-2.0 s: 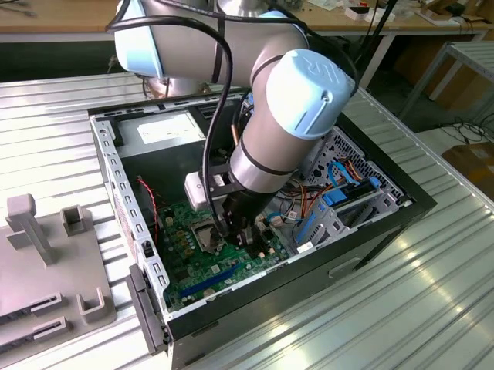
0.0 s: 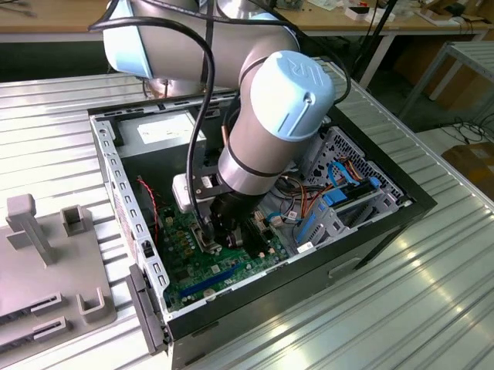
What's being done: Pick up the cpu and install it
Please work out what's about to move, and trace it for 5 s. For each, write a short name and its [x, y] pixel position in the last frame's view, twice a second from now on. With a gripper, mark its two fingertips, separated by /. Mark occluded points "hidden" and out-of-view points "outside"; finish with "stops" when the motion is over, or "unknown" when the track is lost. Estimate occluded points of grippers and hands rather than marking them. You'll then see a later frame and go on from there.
gripper: [209, 235]/[209, 235] [210, 232]/[210, 232] [214, 227]/[214, 227] [217, 223]/[217, 223] [222, 219]/[222, 219] [225, 212]/[225, 212] [227, 206]/[227, 206] [227, 200]/[227, 200] [225, 195]/[225, 195] [223, 191]/[223, 191] [223, 189]/[223, 189]

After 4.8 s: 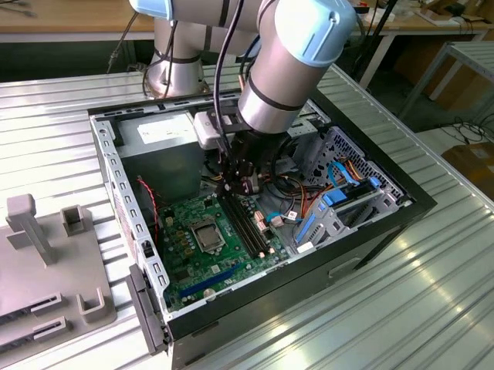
gripper: [223, 190]/[223, 191] [222, 186]/[222, 186] [221, 184]/[221, 184] [218, 183]/[218, 183] stops

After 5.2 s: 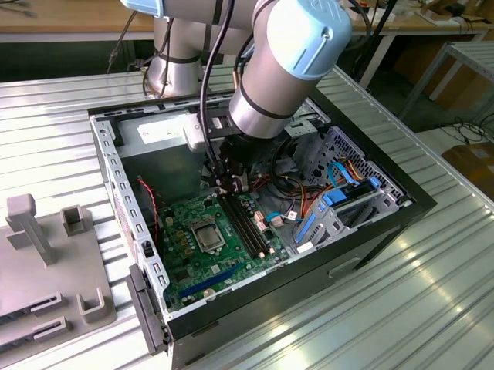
gripper: [215, 183]/[215, 184] [213, 181]/[214, 181] [213, 182]/[213, 182] [212, 183]/[212, 183] [213, 185]/[213, 185] [214, 187]/[214, 187] [216, 192]/[216, 192] [218, 195]/[218, 196] [219, 198]/[219, 198] [220, 200]/[220, 200] [221, 202]/[222, 203]

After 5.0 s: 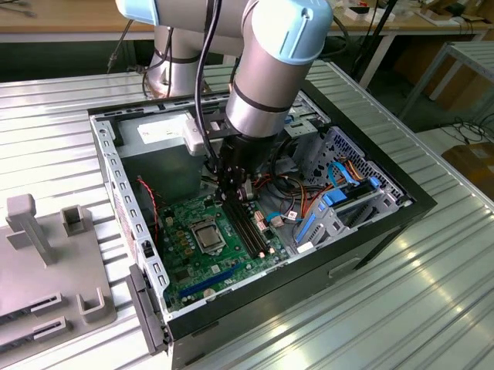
metal CPU socket lever: [214, 210] [216, 212] [217, 214] [217, 215] [218, 216] stops
gripper: [221, 202]/[222, 203] [225, 208]/[225, 208] [227, 213]/[227, 213] [227, 214]/[227, 214] [228, 216]/[228, 216] [228, 216]/[228, 217] stops

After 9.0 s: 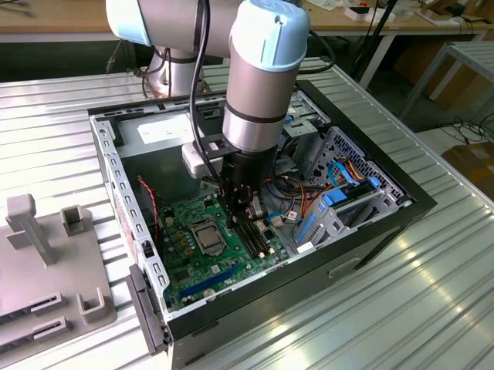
gripper: [233, 225]/[233, 225] [233, 226]/[234, 226] [229, 228]/[229, 228] [228, 229]/[228, 229] [228, 230]/[228, 230] [229, 231]/[229, 231] [229, 232]/[230, 232] [229, 233]/[230, 233] stops

